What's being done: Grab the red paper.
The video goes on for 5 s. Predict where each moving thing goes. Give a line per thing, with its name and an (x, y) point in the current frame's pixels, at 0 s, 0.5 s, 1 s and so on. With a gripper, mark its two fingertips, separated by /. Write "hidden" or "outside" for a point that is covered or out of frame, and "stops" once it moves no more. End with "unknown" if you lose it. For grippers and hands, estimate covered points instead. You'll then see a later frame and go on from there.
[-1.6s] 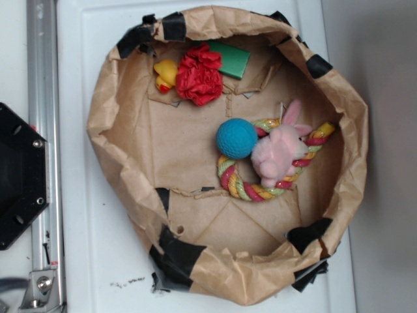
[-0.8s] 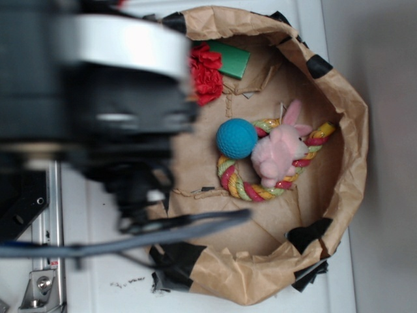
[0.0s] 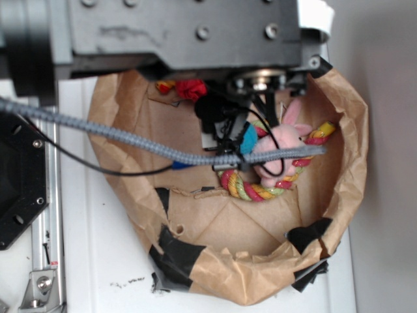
crumpled red paper: (199, 75) hidden hidden (200, 75) (204, 72) (207, 70) hidden (193, 82) (152, 126) (153, 126) (147, 125)
blue dimpled ball: (237, 138) (237, 138) (237, 138) (237, 138) (242, 136) (246, 134) (245, 134) (226, 141) (164, 168) stops
robot's right gripper: (218, 59)/(223, 132) (202, 73)/(201, 140) (198, 67)/(189, 131) (214, 46)/(202, 105) (225, 38)/(209, 92) (229, 38)/(218, 81) (225, 39)/(214, 83) (221, 82)/(210, 125) (231, 139)/(224, 163) (205, 78)/(196, 128) (191, 59)/(170, 118)

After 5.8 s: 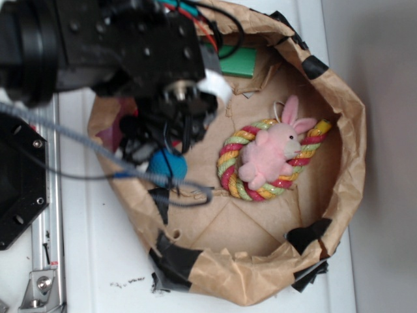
crumpled red paper: (140, 123) (137, 131) (133, 137) (131, 139) (160, 143) (198, 152) (205, 149) (205, 144) (202, 144) (195, 154) (187, 163)
blue dimpled ball: (167, 168) (167, 172) (167, 173) (167, 173) (217, 170) (247, 176) (230, 198) (201, 224) (179, 233) (166, 216) (153, 199)
robot's right gripper: (175, 107)/(145, 159) (173, 140)/(144, 184) (165, 148)/(147, 178) (162, 150)/(148, 173) (203, 153)/(190, 182) (248, 144)/(231, 200) (233, 133)/(212, 202) (195, 119)/(177, 183) (198, 72)/(203, 135) (199, 115)/(200, 173) (207, 147)/(206, 202)

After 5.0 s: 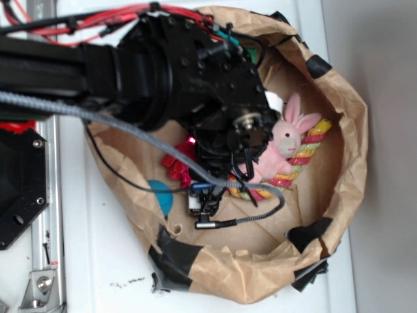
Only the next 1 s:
crumpled red paper: (187, 163) (192, 157) (197, 152)
robot's right gripper: (207, 147)/(206, 202) (204, 164)/(202, 209) (211, 144)/(211, 192)

